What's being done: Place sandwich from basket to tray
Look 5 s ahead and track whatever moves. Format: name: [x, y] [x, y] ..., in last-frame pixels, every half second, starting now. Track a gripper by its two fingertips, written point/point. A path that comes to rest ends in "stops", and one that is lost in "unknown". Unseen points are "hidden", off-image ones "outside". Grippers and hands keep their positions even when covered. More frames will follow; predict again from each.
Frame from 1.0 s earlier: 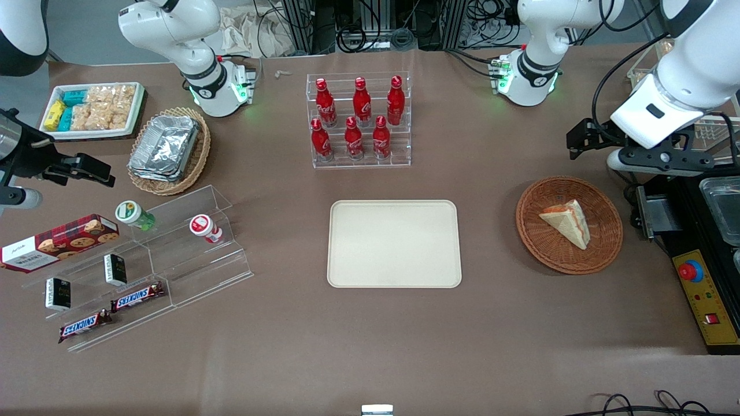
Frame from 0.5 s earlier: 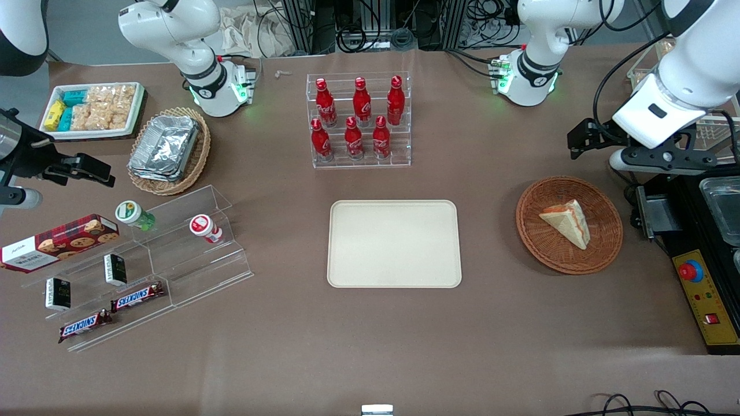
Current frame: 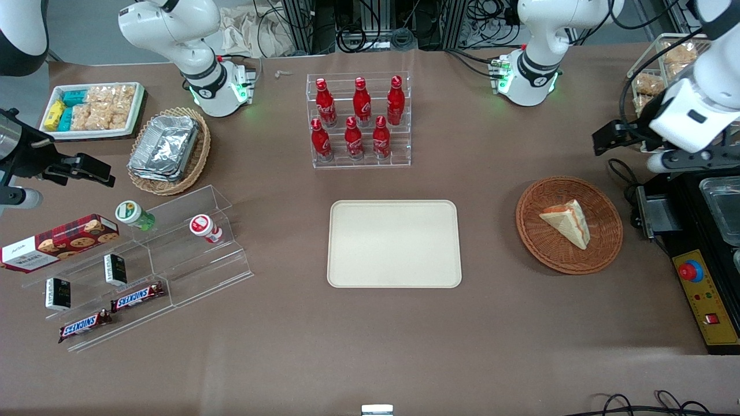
triangular sandwich: [568, 222] [568, 222] [568, 222] [568, 222] [568, 222] [568, 222] [568, 222] [568, 222] [575, 215] [592, 201] [544, 197]
gripper: [598, 151]/[644, 147] [605, 148]/[645, 132] [605, 166]/[638, 146] [594, 186]/[619, 164] [578, 204]/[600, 180] [572, 211]/[593, 187] [571, 217]/[591, 193] [564, 222]/[584, 200] [565, 222]/[576, 208] [586, 202]/[593, 195] [549, 182]/[557, 180]

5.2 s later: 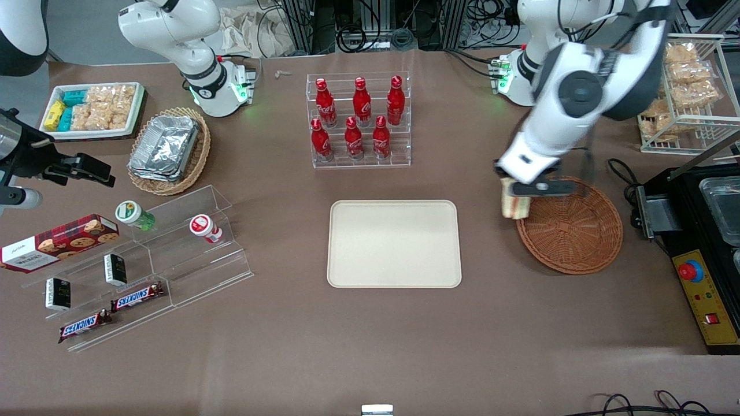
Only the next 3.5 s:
triangular sandwich: [515, 198] [466, 217] [452, 231] [442, 240] stops
gripper: [509, 180]/[517, 179] [460, 202]/[468, 202] [442, 224]/[449, 223] [439, 230]/[446, 230] [435, 231]/[454, 231] [424, 231]/[455, 232] [438, 201]/[475, 199] [539, 183]/[583, 182]

